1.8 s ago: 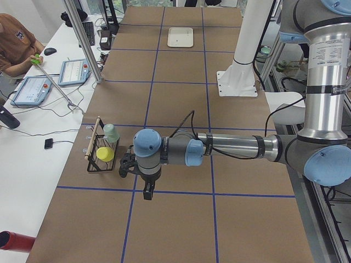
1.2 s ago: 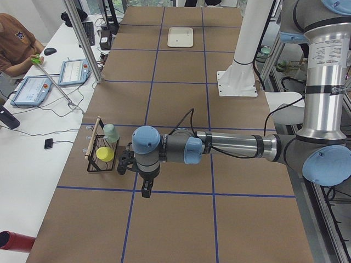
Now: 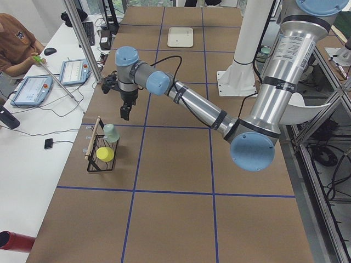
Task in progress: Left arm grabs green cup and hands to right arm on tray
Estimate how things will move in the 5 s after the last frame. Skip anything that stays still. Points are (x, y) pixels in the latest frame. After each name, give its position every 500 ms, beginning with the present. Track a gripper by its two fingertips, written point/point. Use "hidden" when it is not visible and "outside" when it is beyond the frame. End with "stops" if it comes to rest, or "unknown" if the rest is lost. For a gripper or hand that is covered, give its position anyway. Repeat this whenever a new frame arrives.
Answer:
pale green cup: (111, 133) (111, 133) (111, 133) (111, 133) (111, 133) (111, 133) (111, 133) (111, 131) (111, 128) (114, 114) (116, 100)
reacher stick with green handle: (58, 83) (58, 83) (59, 82) (59, 81) (59, 82) (58, 84) (57, 88) (55, 89) stops
robot's left gripper: (127, 119)/(133, 106) (120, 120)/(123, 106) (114, 127)/(116, 115) (108, 131)/(110, 118) (109, 132)/(111, 120) (110, 134)/(111, 122) (109, 135)/(110, 123) (107, 136)/(109, 124) (106, 130)/(108, 121) (101, 124)/(103, 115) (103, 104)/(104, 96)

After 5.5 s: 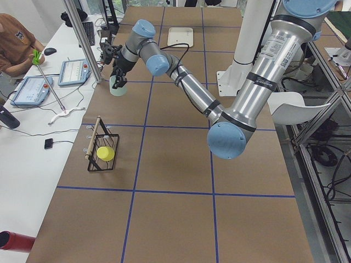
pale green cup: (118, 86) (128, 76) (139, 66) (150, 56) (158, 54) (165, 50) (170, 45) (175, 41) (175, 40) stops
robot's left gripper: (115, 88)/(113, 78) (134, 67)/(130, 57) (147, 63)/(142, 53) (151, 62)/(146, 52) (155, 60)/(151, 50) (168, 56)/(164, 46) (175, 49)/(170, 40) (176, 46)/(172, 37) stops
robot's right gripper: (168, 6)/(167, 4) (163, 4)/(161, 5) (159, 4)/(156, 5) (151, 10)/(150, 9) (150, 24)/(150, 25) (152, 22)/(152, 27) (160, 19)/(159, 26) (167, 20)/(165, 27) (172, 20)/(168, 28) stops

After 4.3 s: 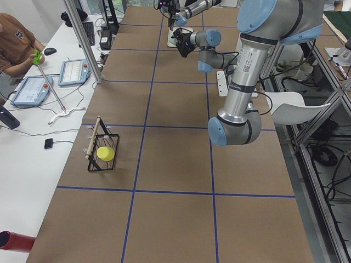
robot's right gripper: (175, 21)/(171, 30) (176, 19)/(171, 29) (175, 21)/(171, 31) (177, 23)/(173, 33) (179, 25)/(175, 34) (180, 26)/(176, 35) (181, 27)/(178, 35) stops

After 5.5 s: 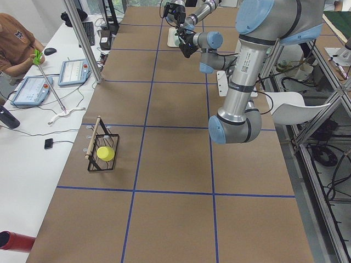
pale green cup: (179, 39) (168, 33) (157, 27) (150, 21) (155, 20) (164, 21) (172, 21) hidden hidden hidden hidden
robot's left gripper: (182, 47)/(176, 36) (183, 48)/(176, 35) (182, 49)/(176, 35) (176, 57)/(174, 43) (165, 65)/(165, 52) (155, 72)/(156, 61) (152, 78)/(153, 66) (152, 81)/(153, 69) stops
robot's right gripper: (180, 31)/(180, 32) (178, 31)/(178, 31) (159, 23)/(159, 23) (148, 17)/(148, 17) (154, 20)/(153, 20) (162, 25)/(162, 25) (175, 22)/(175, 21) (182, 25)/(182, 24) (183, 29)/(183, 29) (182, 31)/(182, 31) (181, 33)/(181, 33)

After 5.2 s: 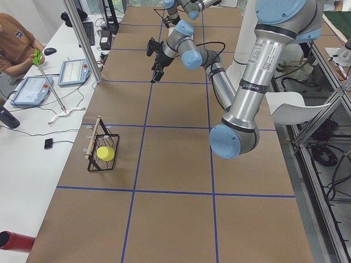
robot's left gripper: (152, 83)/(153, 71) (152, 83)/(153, 71) (151, 84)/(153, 73) (145, 103)/(150, 93) (139, 136)/(147, 121) (143, 174)/(150, 156) (149, 188)/(156, 169) (153, 191)/(159, 172) (157, 198)/(162, 178) (158, 200)/(163, 180) (159, 200)/(163, 180)
robot's right gripper: (181, 34)/(180, 33) (181, 32)/(177, 26) (176, 17)/(173, 11) (169, 5)/(168, 1) (168, 5)/(167, 1) (171, 6)/(171, 2) (173, 8)/(173, 4) (174, 6)/(175, 3) (176, 5)/(176, 2) stops

